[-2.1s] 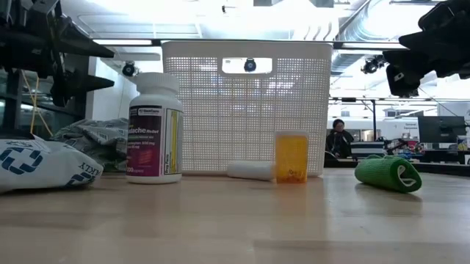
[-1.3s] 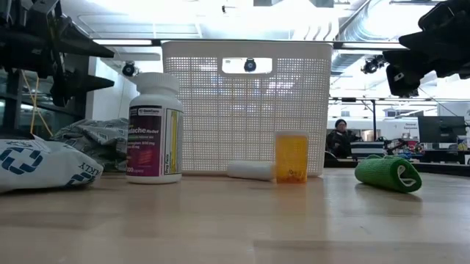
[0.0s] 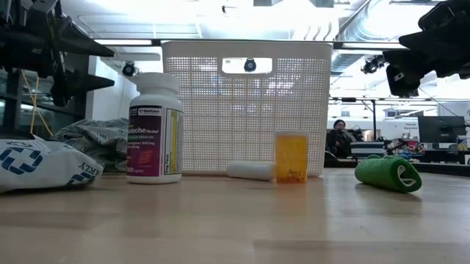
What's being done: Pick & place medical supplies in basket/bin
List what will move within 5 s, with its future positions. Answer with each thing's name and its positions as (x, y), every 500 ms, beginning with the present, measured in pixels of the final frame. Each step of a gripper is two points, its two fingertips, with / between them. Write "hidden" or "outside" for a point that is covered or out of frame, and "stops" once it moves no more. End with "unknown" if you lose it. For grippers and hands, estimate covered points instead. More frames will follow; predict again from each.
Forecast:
robot's left gripper: (113, 87)/(113, 56) (117, 60)/(110, 20) outside outside outside outside (122, 28)/outside (143, 71)/(146, 48) (152, 76)/(159, 61) (153, 84)/(165, 68) (157, 102)/(172, 92)
robot's right gripper: (402, 41)/(385, 53) outside outside outside outside outside outside outside outside outside outside

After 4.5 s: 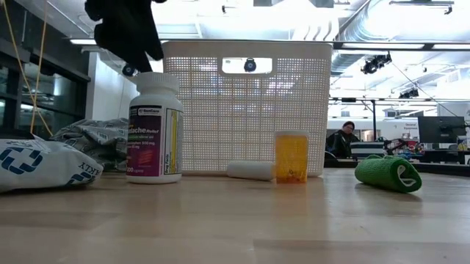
white medicine bottle with magenta label: (155, 129) (155, 129) (155, 129) (154, 129) (155, 128) (158, 125) (189, 58) (219, 33) (248, 12) (256, 31) (262, 92)
robot's left gripper: (152, 83)/(164, 67) (157, 102)/(172, 92) (159, 111)/(176, 103) (158, 112)/(175, 104) (160, 111)/(176, 103) (159, 110)/(179, 99) (188, 54)/(211, 21) outside outside (250, 28)/(266, 20) (256, 87)/(270, 81)

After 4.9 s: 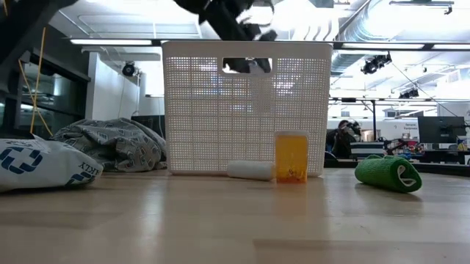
white medicine bottle with magenta label: (261, 87) (263, 120) hidden hidden hidden hidden hidden hidden hidden hidden hidden
robot's left gripper: (254, 82)/(270, 77) (261, 103)/(277, 98) (266, 110)/(277, 107) (266, 110)/(276, 107) (260, 65)/(270, 60) outside outside outside outside stops
robot's right gripper: outside outside outside outside outside outside outside outside outside outside/(442, 74) (443, 108)/(397, 109)

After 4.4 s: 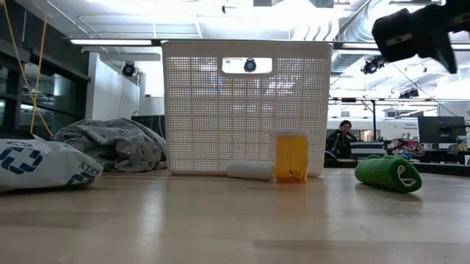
green bandage roll: (388, 174) (388, 174) (388, 174) (387, 174) (385, 175) (378, 164) (360, 110) (315, 31) hidden hidden hidden
robot's right gripper: outside/(455, 70) (461, 97)/(408, 101) (422, 116)/(380, 111) (408, 175)/(367, 165) (392, 180)/(364, 172) (382, 172)/(372, 170) (361, 112)/(352, 111) (320, 32)/(312, 31) outside outside (231, 18)/(231, 18)

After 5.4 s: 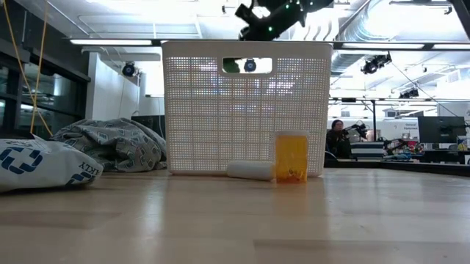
green bandage roll: (231, 65) (228, 84) (225, 102) (223, 117) hidden hidden hidden hidden hidden hidden hidden
robot's right gripper: (224, 60)/(224, 59) (226, 89)/(225, 89) (223, 105)/(223, 104) (225, 119)/(225, 119) (227, 129)/(226, 129) (227, 129)/(226, 129) (227, 131)/(225, 130) (229, 125)/(227, 123) (230, 47)/(228, 44) outside outside

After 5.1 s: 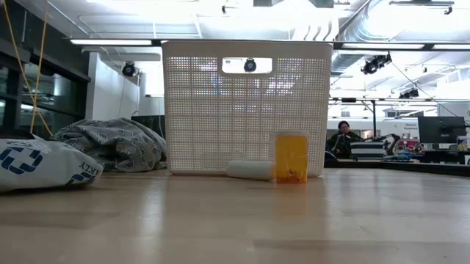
robot's right gripper: outside outside outside outside outside (320, 51)/(332, 59) (280, 71)/(299, 75) (252, 67)/(280, 82) (233, 83)/(263, 96) (246, 94)/(277, 105) (265, 103)/(295, 111)

